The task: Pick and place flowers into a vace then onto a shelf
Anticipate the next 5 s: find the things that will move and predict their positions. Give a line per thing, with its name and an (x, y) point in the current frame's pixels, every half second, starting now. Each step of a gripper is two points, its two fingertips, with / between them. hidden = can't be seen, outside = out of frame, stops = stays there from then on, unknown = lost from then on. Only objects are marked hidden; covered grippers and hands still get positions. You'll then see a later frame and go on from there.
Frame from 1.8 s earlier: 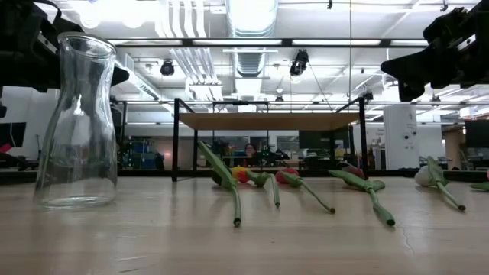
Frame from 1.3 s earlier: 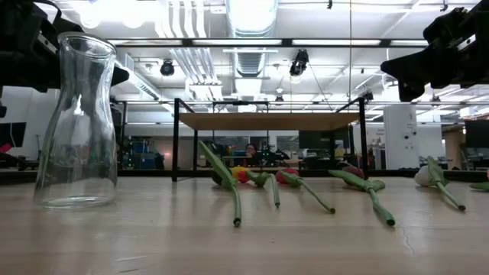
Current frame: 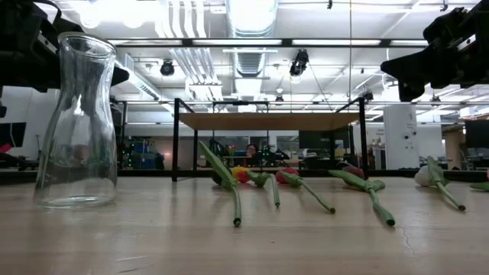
robot's right gripper: (381, 68)/(381, 68) (381, 67)/(381, 67) (383, 32)/(383, 32) (372, 45)/(371, 49) (364, 38)/(368, 57) (384, 72)/(403, 84) (453, 94)/(487, 99) outside outside outside outside

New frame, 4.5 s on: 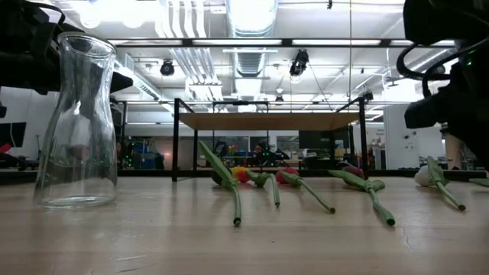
pale pink tulip: (484, 182) (484, 181) (483, 180) (473, 162) (438, 90) (396, 22) (405, 5) hidden hidden hidden hidden
robot's right gripper: outside outside outside outside (453, 104)/(453, 104) (369, 19)/(369, 19) outside outside outside outside outside

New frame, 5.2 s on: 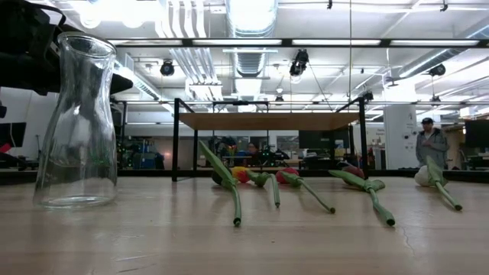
white tulip: (436, 180) (436, 180) (436, 180) (436, 180) (436, 180) (436, 180) (436, 180) (439, 182) (445, 183) (451, 177) (459, 173)
robot's right gripper: outside outside outside outside (422, 50)/(433, 63) (430, 115)/(466, 125) (434, 164)/(472, 164) (423, 185)/(462, 187) (453, 198)/(476, 197) (473, 194)/(474, 194) (464, 147)/(464, 147)

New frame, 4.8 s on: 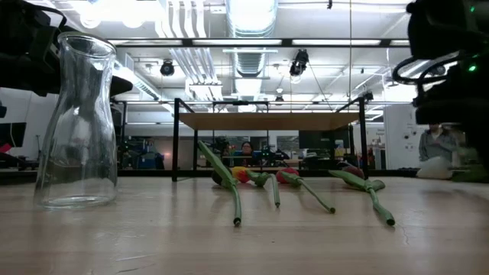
robot's right gripper: outside (419, 84)/(420, 84) outside outside outside outside outside outside outside outside (372, 9)/(383, 45)

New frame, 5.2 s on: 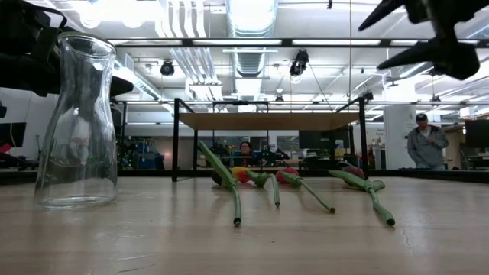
dark red tulip: (365, 189) (365, 189) (365, 189) (364, 189) (362, 188) (388, 186) (407, 186) (409, 186) (409, 184) (403, 153) (390, 80)
robot's right gripper: (359, 34)/(376, 68) (360, 115)/(391, 136) (350, 152)/(384, 169) (348, 181)/(380, 194) (362, 196)/(382, 202) (391, 195)/(391, 195) (411, 173)/(427, 176) (402, 186)/(432, 190) (422, 197)/(438, 198) (425, 178)/(425, 178) (379, 101)/(380, 102)

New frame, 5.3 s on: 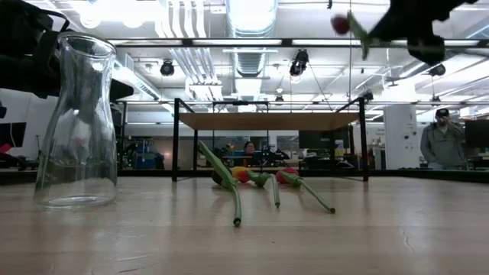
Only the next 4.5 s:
robot's right gripper: (366, 43)/(366, 44) outside outside outside outside outside outside outside outside outside

